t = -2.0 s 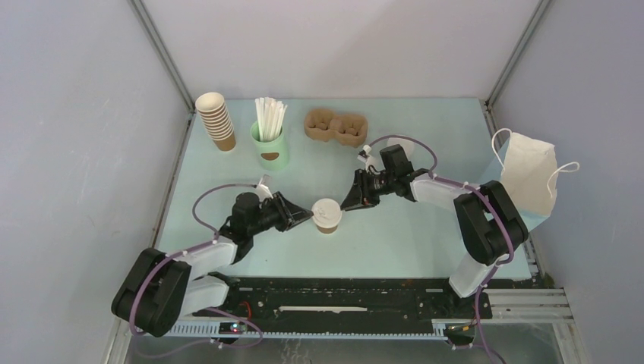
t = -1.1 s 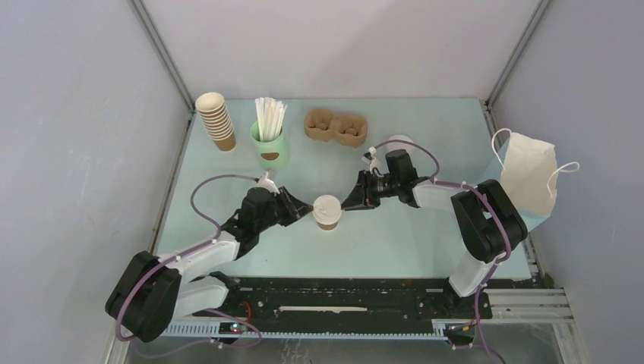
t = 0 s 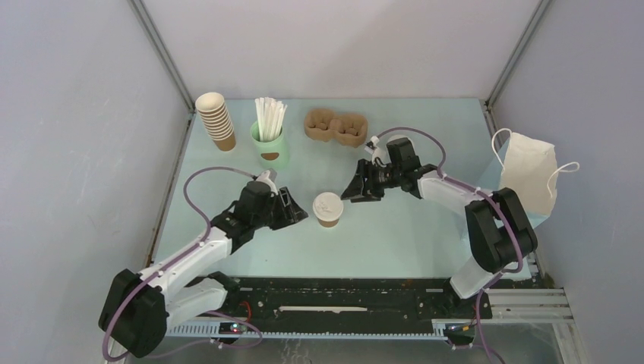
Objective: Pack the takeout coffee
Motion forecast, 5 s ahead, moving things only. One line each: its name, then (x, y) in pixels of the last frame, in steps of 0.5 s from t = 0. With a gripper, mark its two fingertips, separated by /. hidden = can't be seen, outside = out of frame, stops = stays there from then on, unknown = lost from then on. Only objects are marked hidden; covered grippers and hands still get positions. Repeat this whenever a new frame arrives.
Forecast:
robot's left gripper: (294, 218)/(306, 214) (300, 198)/(309, 193) (306, 194)/(315, 189) (308, 194)/(317, 189) (310, 200)/(317, 196) (312, 205)/(319, 201) (300, 211)/(317, 203) (301, 201)/(322, 198) (307, 209)/(326, 207) (307, 208)/(322, 206) (309, 204)/(322, 202)
robot's right gripper: (342, 197)/(351, 199) (344, 210)/(350, 214) (336, 213)/(340, 217) (341, 212)/(347, 218) (340, 211)/(346, 216) (336, 201)/(341, 204) (336, 193)/(344, 197) (335, 196)/(347, 201) (339, 198)/(352, 202) (338, 207)/(350, 209) (336, 208)/(344, 209)

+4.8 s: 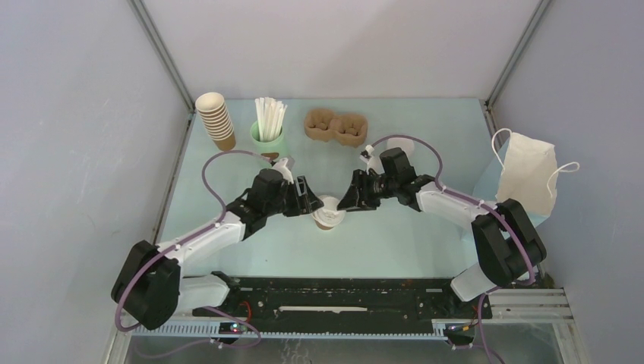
robot's left gripper: (308, 206)/(322, 204) (308, 203)/(322, 201) (298, 202)/(318, 199) (285, 208)/(306, 203) (285, 210)/(306, 205) (285, 212)/(306, 207) (283, 213)/(304, 207) (284, 217)/(303, 211) stops
robot's right gripper: (337, 208)/(345, 209) (333, 204)/(341, 205) (328, 205)/(346, 202) (323, 220)/(343, 205) (324, 223)/(345, 206) (320, 217)/(340, 202) (320, 216)/(338, 202) (314, 208)/(332, 193) (318, 211)/(336, 196) stops

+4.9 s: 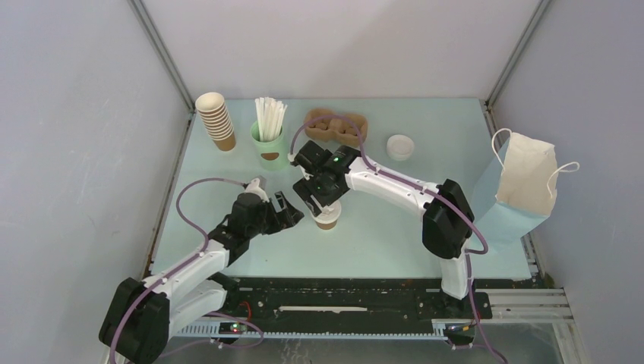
robot's left gripper: (282, 220)/(301, 214) (282, 222)/(301, 216) (282, 222)/(301, 215) (283, 222)/(302, 215) (296, 211)/(306, 201) (302, 211)/(311, 202) (305, 207)/(315, 202) (293, 211)/(311, 205) (287, 206)/(307, 199) (305, 204)/(319, 197) (310, 205)/(318, 201)
robot's right gripper: (317, 213)/(335, 198) (317, 210)/(335, 195) (317, 213)/(336, 198) (318, 211)/(336, 196) (318, 211)/(336, 196) (318, 212)/(335, 197) (321, 210)/(338, 195) (316, 209)/(336, 195) (318, 206)/(339, 192) (339, 197)/(351, 197) (337, 201)/(342, 203)

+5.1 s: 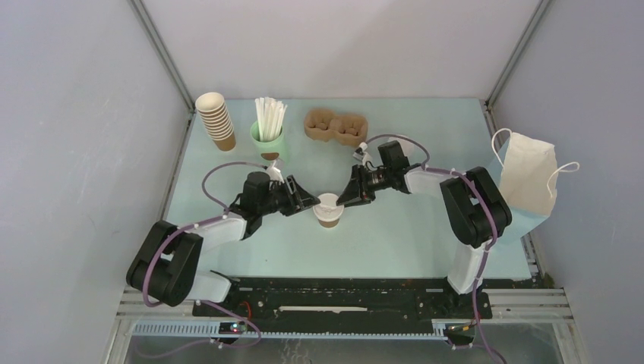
robot's left gripper: (311, 204)/(318, 201) (311, 205)/(317, 202) (301, 213)/(316, 205) (297, 198)/(314, 190) (303, 203)/(314, 197) (303, 204)/(311, 200) (297, 207)/(308, 201) (285, 201)/(304, 194) (272, 204)/(293, 203) (268, 213)/(290, 213) (261, 209)/(285, 210)
robot's right gripper: (337, 203)/(341, 205) (338, 203)/(341, 205) (335, 194)/(346, 201) (334, 196)/(345, 202) (329, 204)/(337, 210) (330, 206)/(334, 210) (327, 201)/(335, 206) (331, 190)/(347, 194) (407, 184)/(438, 183) (352, 202)/(375, 207) (321, 193)/(338, 204)

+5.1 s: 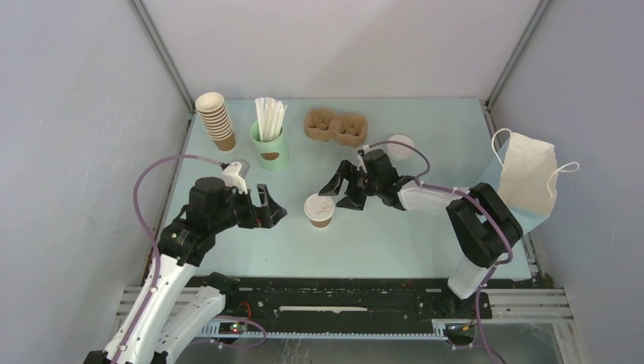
brown paper coffee cup with white lid: (319, 210) (308, 210) (273, 204) (251, 201) (233, 199) (228, 190) (229, 175) (234, 163) (246, 161) (252, 163) (254, 166)
robot's left gripper: (260, 209)/(285, 211) (257, 207)/(282, 209) (240, 198)/(267, 200) (233, 204)/(262, 204) (217, 199)/(247, 190) (195, 203)/(211, 180) (201, 166)/(215, 146) (214, 157)/(227, 140) (233, 163)/(243, 147) (236, 164)/(247, 147) (239, 167)/(250, 149)
robot's right gripper: (320, 194)/(336, 204) (312, 204)/(327, 212) (278, 197)/(291, 203) (230, 183)/(244, 190) (272, 182)/(291, 187) (253, 188)/(267, 192) (238, 179)/(252, 183) (240, 170)/(254, 174) (245, 170)/(258, 174) (270, 161)/(286, 166) (263, 165)/(268, 167)

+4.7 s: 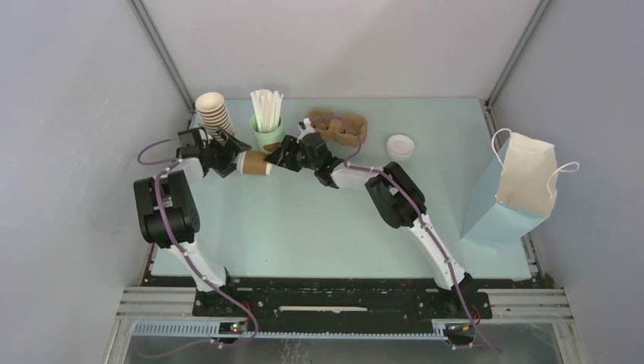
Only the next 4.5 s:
brown paper coffee cup with white lid: (255, 163) (254, 168) (261, 174) (261, 177) (257, 175) (249, 172) (249, 171) (250, 173) (248, 186) (257, 181)
robot's left gripper: (239, 165)/(250, 147) (238, 167)/(249, 149) (252, 178)/(265, 161) (256, 178)/(271, 161) (253, 172)/(269, 156) (221, 163)/(233, 142) (237, 175)/(246, 156) (238, 167)/(248, 149) (240, 180)/(252, 161) (248, 185)/(261, 166)
robot's right gripper: (265, 159)/(276, 163) (263, 171)/(268, 173) (265, 186)/(271, 190) (270, 184)/(279, 188) (265, 182)/(281, 177) (250, 181)/(267, 174) (253, 176)/(263, 172) (257, 183)/(264, 182) (255, 183)/(261, 186) (259, 176)/(264, 180)

